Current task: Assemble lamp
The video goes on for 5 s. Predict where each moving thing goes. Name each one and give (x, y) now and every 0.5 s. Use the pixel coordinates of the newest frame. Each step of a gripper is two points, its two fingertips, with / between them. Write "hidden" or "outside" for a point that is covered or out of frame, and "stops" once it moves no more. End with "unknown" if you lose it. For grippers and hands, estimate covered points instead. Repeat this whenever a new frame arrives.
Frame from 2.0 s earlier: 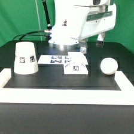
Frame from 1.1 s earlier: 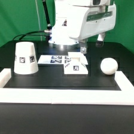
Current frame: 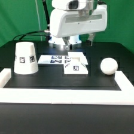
white lamp base: (76, 64) (76, 64) (76, 64) (76, 64) (75, 64) (75, 64) (75, 64) (78, 69) (81, 73) (91, 78) (93, 79)
gripper: (71, 49)/(87, 46) (65, 50)/(84, 48) (64, 51)/(84, 49) (64, 53)/(83, 51) (65, 55)/(84, 54) (65, 58)/(84, 56) (67, 58)/(82, 57) (68, 59)/(83, 58) (71, 65)/(87, 63) (83, 70)/(100, 69) (85, 71)/(102, 69)

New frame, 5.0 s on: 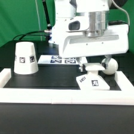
white lamp base: (93, 79) (104, 83) (108, 84) (108, 84) (108, 84) (108, 84) (108, 84) (108, 84) (108, 84) (108, 84) (107, 84)
gripper: (85, 71)/(102, 69) (96, 76)/(115, 75) (100, 78)/(120, 76) (97, 78)/(122, 76) (98, 64)/(121, 62) (98, 65)/(121, 62) (106, 65)/(127, 63) (103, 65)/(124, 63) (101, 63)/(122, 61) (99, 63)/(119, 61) (99, 65)/(118, 64)

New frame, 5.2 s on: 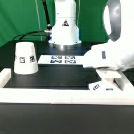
white lamp bulb: hidden hidden hidden hidden (104, 50) (105, 50) (107, 49) (110, 50) (105, 36) (105, 36) (107, 40)
gripper: (99, 66)/(118, 65) (98, 67)/(118, 67) (100, 67)/(116, 67) (99, 66)/(115, 65) (94, 49)/(111, 48) (95, 52)/(113, 50) (98, 47)/(118, 45) (99, 47)/(120, 44) (94, 30)/(113, 28) (94, 30)/(114, 27) (99, 33)/(117, 31)

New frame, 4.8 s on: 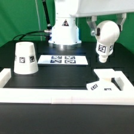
white lamp bulb: (107, 40) (108, 41) (109, 41) (108, 43) (107, 47) (107, 49) (109, 52) (109, 53) (110, 55) (110, 55) (108, 56)
gripper: (98, 34)/(116, 32) (99, 34)/(117, 32) (100, 34)/(118, 33) (99, 36)/(117, 35) (98, 39)/(116, 38) (97, 40)/(115, 39) (99, 44)/(116, 43) (101, 47)/(118, 46) (102, 47)/(119, 47) (102, 47)/(119, 47) (100, 48)/(116, 48)

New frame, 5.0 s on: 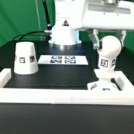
white lamp base: (104, 84) (102, 84) (102, 84) (102, 84) (102, 84) (102, 84) (102, 84) (102, 84) (104, 84) (107, 84) (109, 84)
white lamp bulb: (108, 56) (106, 57) (104, 57) (104, 57) (105, 57) (106, 57) (106, 57) (105, 57) (106, 57) (109, 57) (111, 58)
gripper: (100, 48)/(116, 48) (97, 49)/(114, 49) (95, 49)/(116, 49) (95, 48)/(116, 49) (95, 48)/(116, 48) (98, 50)/(118, 47) (96, 51)/(117, 47) (98, 51)/(115, 48) (98, 50)/(118, 48) (100, 49)/(122, 50) (102, 48)/(121, 51)

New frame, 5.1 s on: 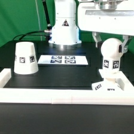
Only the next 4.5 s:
gripper: (102, 48)/(121, 51) (100, 48)/(124, 52) (98, 50)/(125, 50) (100, 52)/(126, 50) (102, 55)/(125, 51) (102, 55)/(125, 51) (102, 54)/(126, 53) (103, 54)/(125, 53) (103, 54)/(125, 54) (105, 53)/(124, 55)

